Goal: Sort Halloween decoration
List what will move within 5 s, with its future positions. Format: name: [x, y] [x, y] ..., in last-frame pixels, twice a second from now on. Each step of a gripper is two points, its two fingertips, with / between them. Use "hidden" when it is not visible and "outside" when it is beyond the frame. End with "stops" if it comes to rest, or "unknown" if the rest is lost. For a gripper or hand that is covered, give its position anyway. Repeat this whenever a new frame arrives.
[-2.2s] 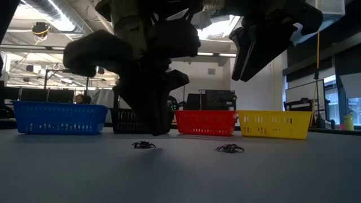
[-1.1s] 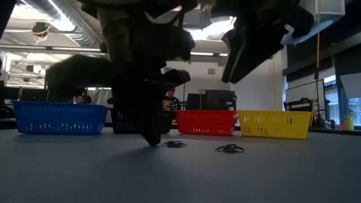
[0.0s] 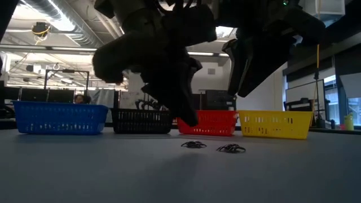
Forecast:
black toy spider: [194, 145] [187, 144] [180, 143] [176, 142] stops
black toy spider: [229, 148] [229, 148] [229, 148] [229, 148] [229, 148] [227, 148] [220, 148] stops
robot's left gripper: [194, 123]/[194, 123] [183, 148]/[183, 148] [175, 148]/[175, 149] [180, 118]/[180, 118] [156, 66]/[156, 66] [144, 67]/[144, 67] [147, 65]/[147, 65] stops
robot's right gripper: [239, 96]/[230, 95] [239, 96]/[230, 95] [239, 96]/[230, 95] [243, 94]/[232, 95] [230, 80]/[214, 86] [237, 137]/[214, 135] [237, 162]/[215, 155] [235, 162]/[213, 156] [241, 154]/[220, 149] [230, 136]/[211, 135] [231, 135]/[213, 134]

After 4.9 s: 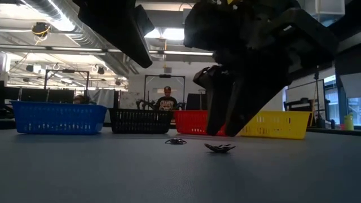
black toy spider: [220, 148] [220, 148] [220, 148] [220, 148] [221, 149] [222, 149] [209, 131] [193, 108] [181, 102] [168, 95] [155, 89]
robot's left gripper: [149, 64]/[149, 64] [149, 64]/[149, 64] [150, 63]/[150, 63] [150, 63]/[150, 63] [150, 63]/[150, 63] [150, 63]/[150, 63] [147, 62]/[147, 62] [129, 13]/[129, 13] outside stops
robot's right gripper: [230, 135]/[212, 135] [219, 134]/[206, 129] [225, 152]/[211, 146] [225, 158]/[211, 151] [225, 161]/[211, 155] [220, 160]/[213, 157] [220, 159]/[213, 156] [195, 115]/[188, 114] [146, 80]/[146, 78] [150, 88]/[151, 88] [151, 89]/[152, 89]

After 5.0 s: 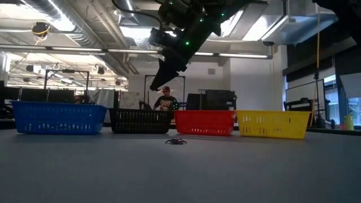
black toy spider: [176, 142] [176, 142] [176, 142] [176, 142] [176, 142] [176, 142] [176, 142] [176, 142] [179, 143] [187, 145] [191, 146]
robot's left gripper: outside outside outside outside [170, 13]/[169, 10] [179, 91]/[187, 83] [176, 126]/[188, 124] [179, 126]/[191, 126] [173, 147]/[184, 149] [179, 135]/[180, 135] [189, 123]/[189, 123]
robot's right gripper: [151, 89]/[152, 89] [151, 89]/[153, 89] [156, 88]/[158, 86] [191, 48]/[187, 48] [274, 52]/[258, 54] [282, 78]/[265, 78] [268, 69]/[253, 71] stops

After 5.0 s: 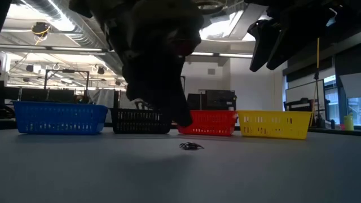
black toy spider: [191, 146] [191, 146] [194, 146] [212, 146] [212, 146] [212, 146] [212, 146] [212, 146] [213, 141] [215, 134] [217, 126]
robot's left gripper: [189, 123]/[189, 123] [173, 155]/[173, 155] [167, 155]/[167, 155] [205, 137]/[205, 137] [229, 119]/[229, 119] [226, 122]/[229, 120] [209, 139]/[218, 136] [204, 155]/[210, 159] [203, 157]/[206, 160] [216, 147]/[219, 149] [218, 129]/[222, 130]

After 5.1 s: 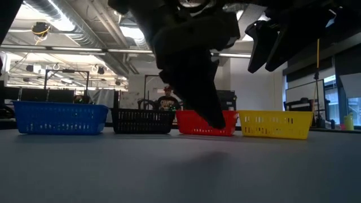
black toy spider: [217, 125] [190, 114] [166, 104] [156, 99] [155, 101] hidden hidden hidden hidden hidden hidden
robot's left gripper: [218, 124]/[221, 125] [200, 101]/[201, 103] [168, 98]/[168, 102] [156, 94]/[156, 98] [154, 98]/[154, 101] [153, 99]/[152, 106] [151, 79]/[151, 83] [134, 39]/[135, 39] [114, 46]/[115, 45] [100, 56]/[100, 54] [91, 63]/[90, 61]
robot's right gripper: [266, 70]/[250, 72] [267, 70]/[250, 72] [267, 70]/[250, 72] [267, 70]/[250, 72] [267, 70]/[250, 72] [267, 70]/[250, 72] [266, 71]/[250, 72] [269, 73]/[253, 74] [261, 73]/[258, 73] [256, 63]/[255, 63] [260, 27]/[260, 27]

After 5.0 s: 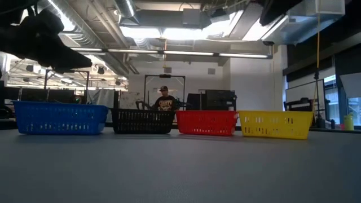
robot's left gripper: [91, 63]/[90, 61] [91, 63]/[89, 61] [92, 55]/[91, 53] [92, 53]/[90, 51] [93, 57]/[92, 55] [93, 56]/[91, 54] [93, 56]/[91, 54] [90, 55]/[87, 52] stops
robot's right gripper: [260, 27]/[260, 27] outside outside [304, 16]/[304, 16] [298, 33]/[298, 33] [294, 38]/[294, 38] [281, 53]/[281, 53] [279, 61]/[279, 61] stops

